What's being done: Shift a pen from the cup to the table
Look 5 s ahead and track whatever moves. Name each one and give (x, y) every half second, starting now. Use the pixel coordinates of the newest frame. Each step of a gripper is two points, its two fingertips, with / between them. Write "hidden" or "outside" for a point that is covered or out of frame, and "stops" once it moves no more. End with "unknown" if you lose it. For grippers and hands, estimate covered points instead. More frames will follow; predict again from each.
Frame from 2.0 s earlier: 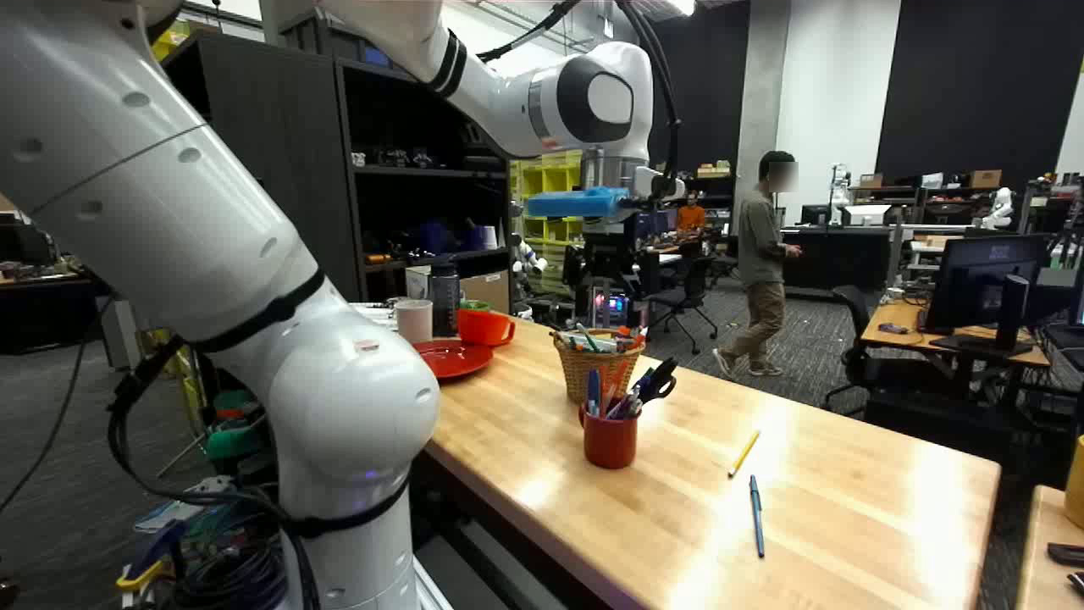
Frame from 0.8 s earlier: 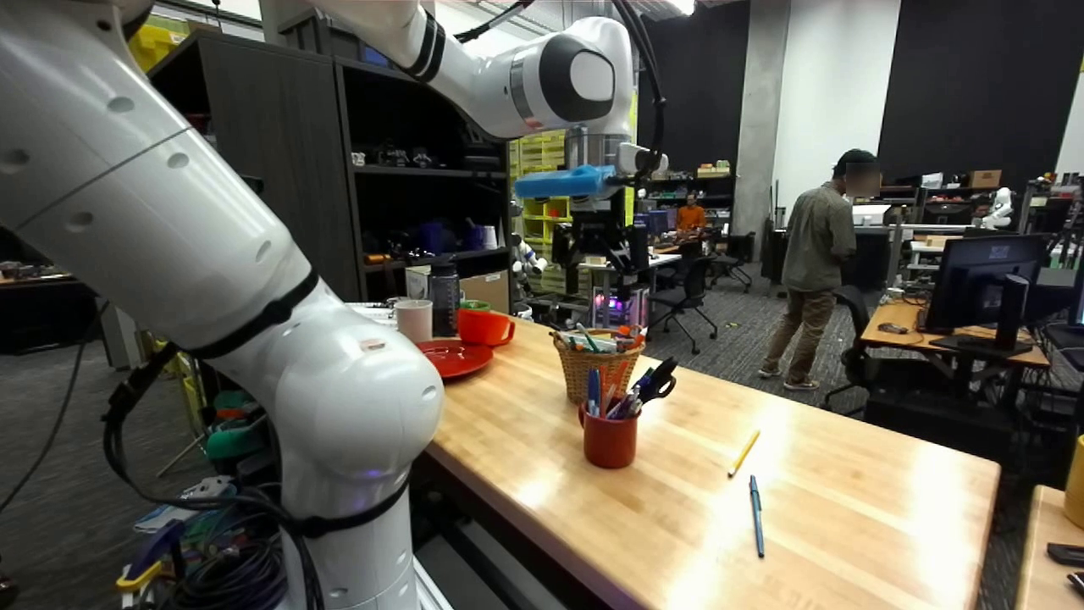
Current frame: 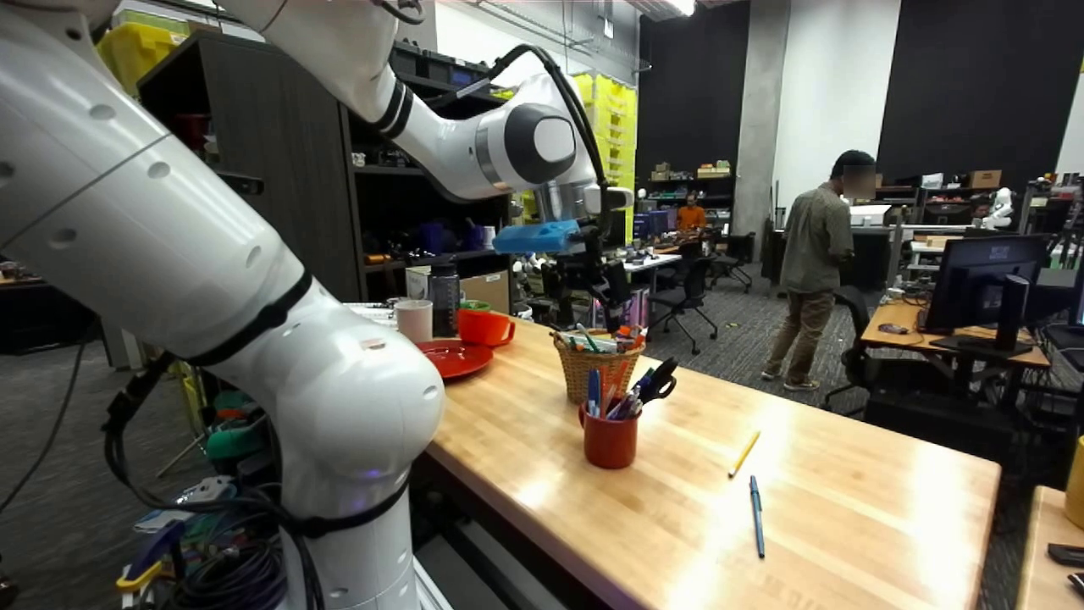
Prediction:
white pen with blue cap: (596, 413) (596, 413) (596, 413) (596, 413) (596, 413) (596, 413) (596, 413) (596, 413) (596, 412) (595, 403) (595, 387)
gripper: (612, 333)/(570, 327) (619, 346)/(577, 348) (612, 348)/(571, 353) (589, 354)/(547, 362) (585, 364)/(543, 374) (601, 366)/(561, 378) (603, 375)/(568, 386) (603, 377)/(573, 386) (597, 384)/(588, 386) (599, 382)/(593, 383) (590, 360)/(585, 362)

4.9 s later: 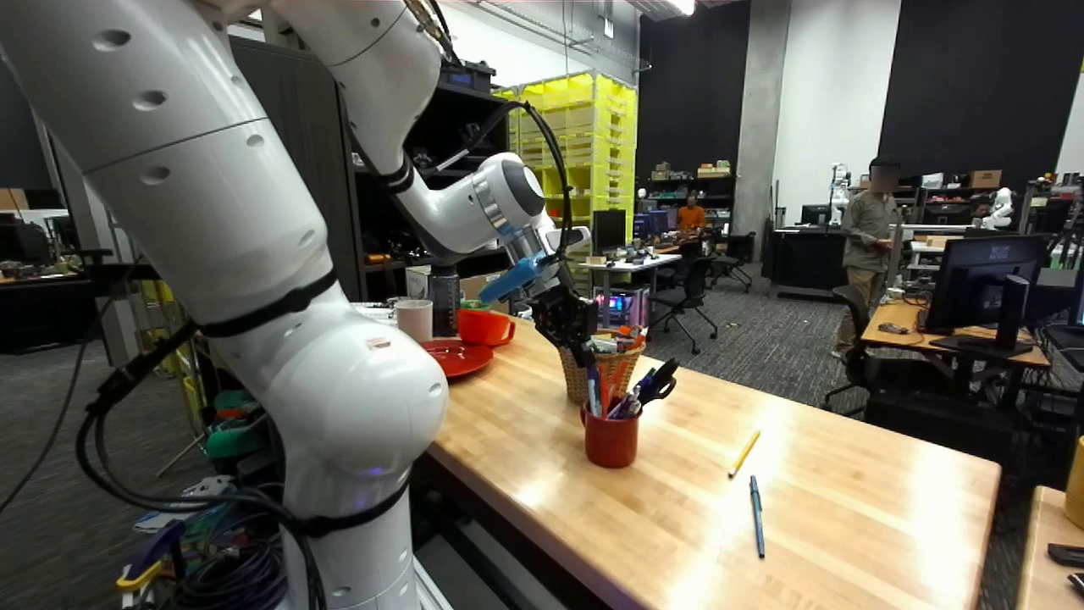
white pen with blue cap: (594, 395) (601, 340) (627, 310) (664, 293) (681, 298) (724, 334) (771, 379) (789, 425) (791, 455) (786, 470) (792, 495)
gripper: (591, 365)/(586, 367) (596, 314)/(591, 316) (614, 266)/(609, 269) (666, 250)/(660, 254) (674, 258)/(667, 262) (725, 292)/(718, 295) (783, 338)/(775, 340) (797, 384)/(788, 386) (802, 415)/(793, 416) (794, 429)/(785, 430) (797, 432)/(777, 433)

